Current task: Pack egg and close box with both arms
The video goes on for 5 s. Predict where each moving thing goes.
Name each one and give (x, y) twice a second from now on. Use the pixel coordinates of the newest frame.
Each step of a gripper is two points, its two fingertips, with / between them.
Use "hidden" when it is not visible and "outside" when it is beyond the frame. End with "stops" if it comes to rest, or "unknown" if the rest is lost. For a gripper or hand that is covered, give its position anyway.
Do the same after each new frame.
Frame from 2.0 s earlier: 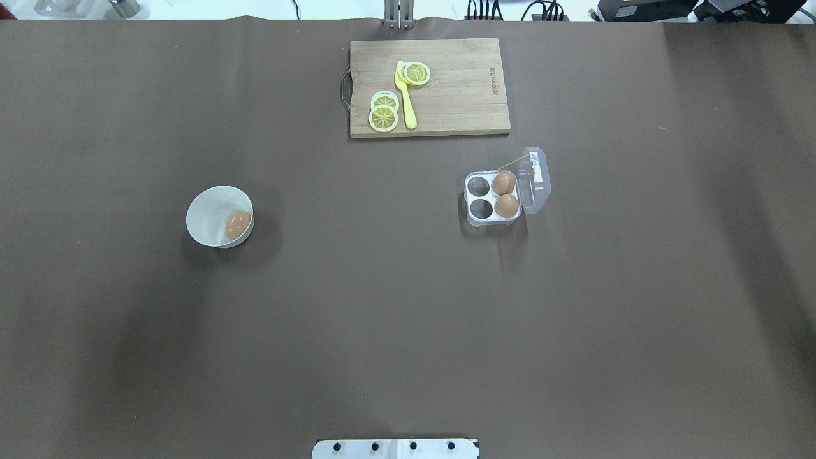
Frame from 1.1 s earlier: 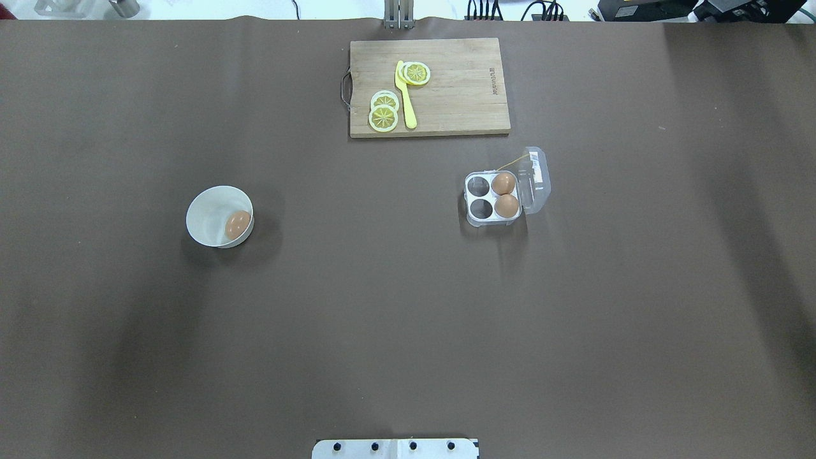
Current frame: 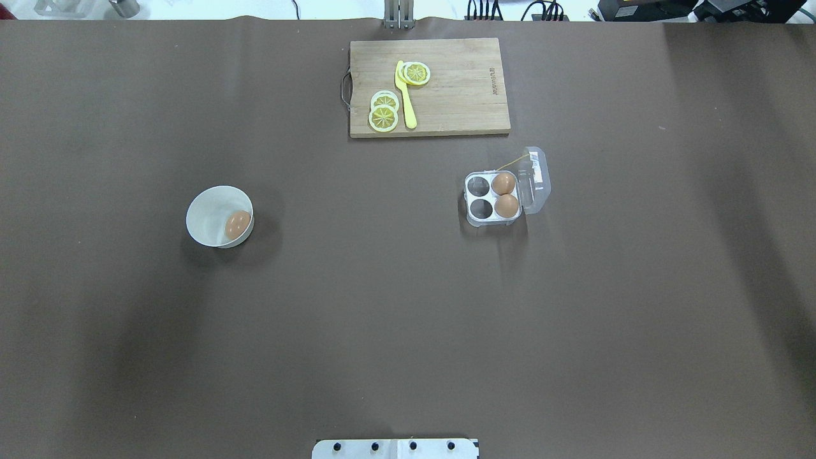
robot's left gripper: outside outside outside outside (46, 157)/(98, 152) (122, 179)/(174, 175) (143, 180)/(196, 178) (142, 181)/(194, 182) (152, 184)/(201, 188) (182, 193)/(225, 197) (193, 201)/(228, 206)

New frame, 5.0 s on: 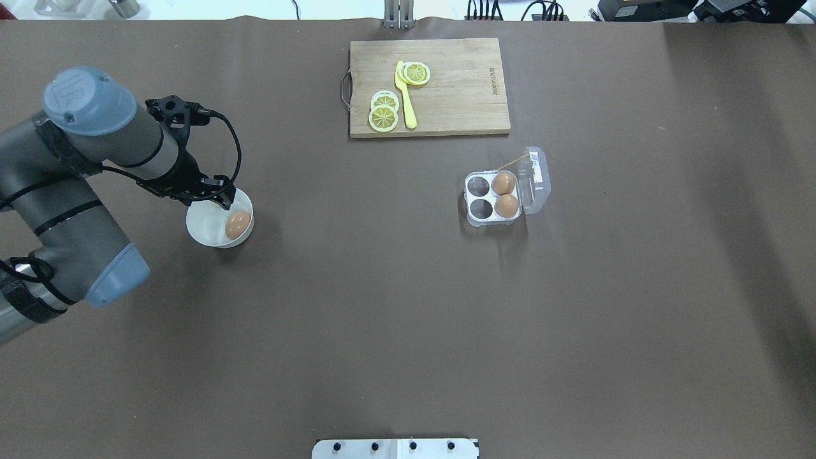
robot's left gripper: (191, 201)/(228, 205) (201, 207)/(236, 212) (206, 216)/(240, 220) (209, 219)/(243, 224) (215, 222)/(248, 227) (216, 225)/(248, 230) stops

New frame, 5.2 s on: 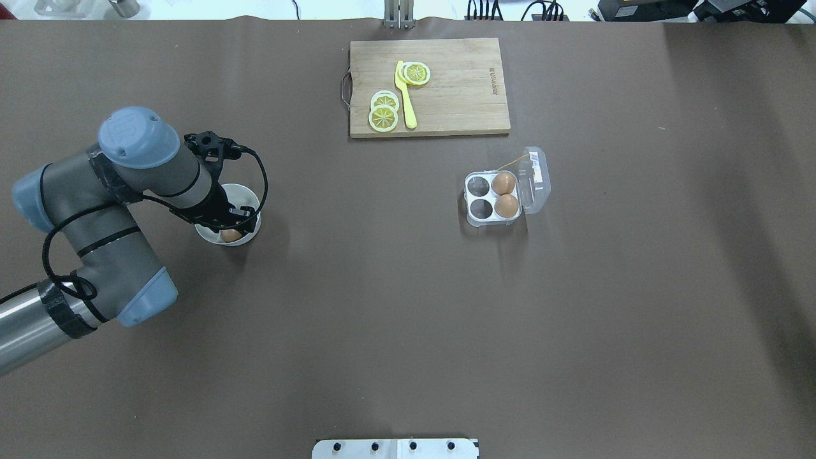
brown egg: (231, 229) (234, 231) (232, 232) (227, 225) (222, 208) (235, 191) (272, 181) (319, 182) (369, 183) (409, 181) (440, 176)
robot's left gripper: (220, 229)/(248, 233) (223, 228)/(251, 232) (226, 228)/(248, 232) (223, 221)/(245, 224) (212, 203)/(235, 206) (226, 186)/(250, 184) (268, 178)/(292, 172) (309, 184)/(333, 176) (354, 189)/(377, 181) (407, 177)/(429, 168) (432, 173)/(454, 164)

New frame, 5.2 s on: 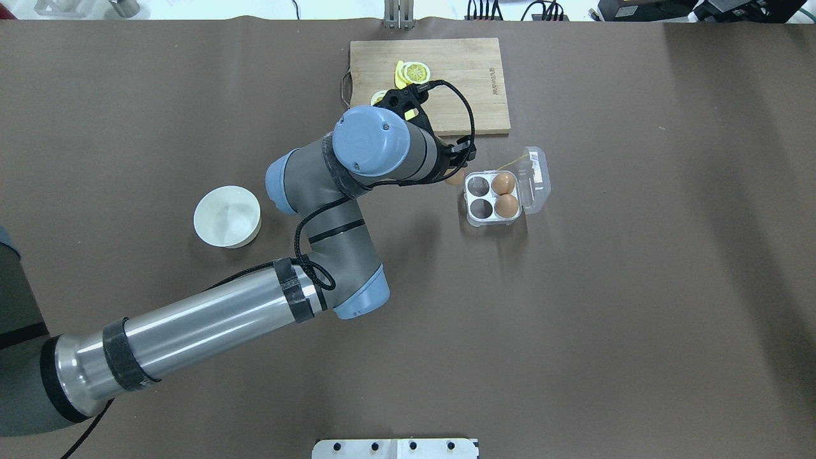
brown egg: (454, 173) (467, 176) (479, 180) (483, 183) (485, 186) (486, 188) (487, 191) (489, 194) (488, 199) stops
robot's left gripper: (440, 172)/(461, 162) (453, 174)/(475, 164) (465, 177)/(487, 167) (469, 179)/(491, 170) (471, 181)/(493, 172) (470, 184)/(492, 175) (472, 189)/(494, 180) (473, 190)/(495, 182) (473, 190)/(495, 181) (467, 191)/(502, 178) (467, 185)/(509, 168)

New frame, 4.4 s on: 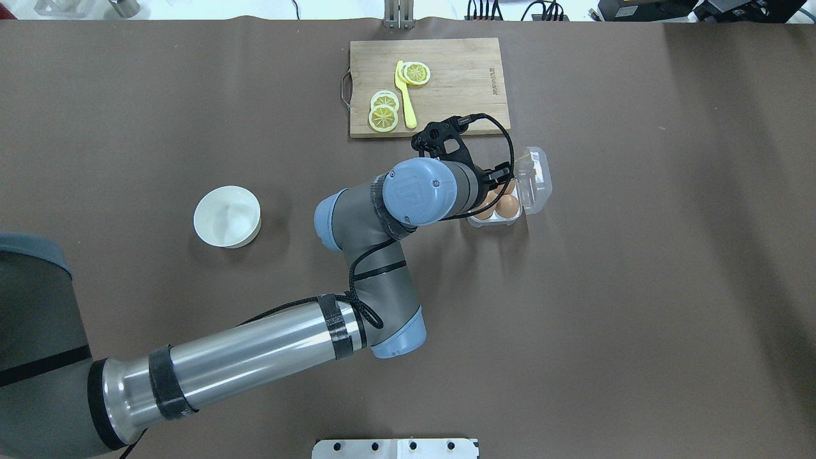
robot's left gripper: (470, 190)/(499, 179) (466, 189)/(509, 172) (434, 176)/(478, 160) (335, 167)/(383, 157) (268, 145)/(320, 133) (228, 134)/(280, 123) (219, 131)/(271, 119) (215, 127)/(268, 115) (208, 120)/(261, 107) (206, 119)/(258, 105) (184, 120)/(236, 108)
robot's right gripper: outside outside outside (810, 151)/outside (720, 149)/(747, 152) (639, 162)/(639, 162) (591, 166)/(591, 166) (559, 181)/(559, 181) (523, 185)/(523, 185) (488, 185)/(488, 185) (469, 176)/(469, 176)

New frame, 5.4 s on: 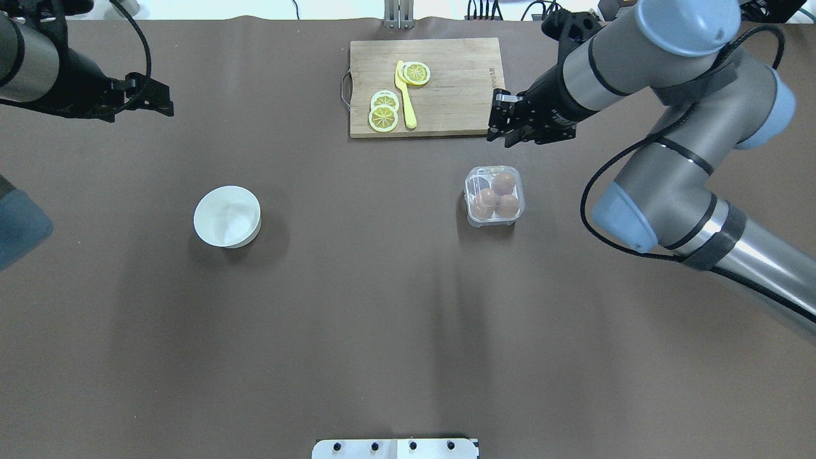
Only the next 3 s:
robot's left gripper: (117, 116)/(171, 111) (39, 115)/(98, 118) outside outside outside stops
robot's right gripper: (490, 138)/(503, 143) (620, 106)/(668, 102) (808, 139)/outside outside outside stops

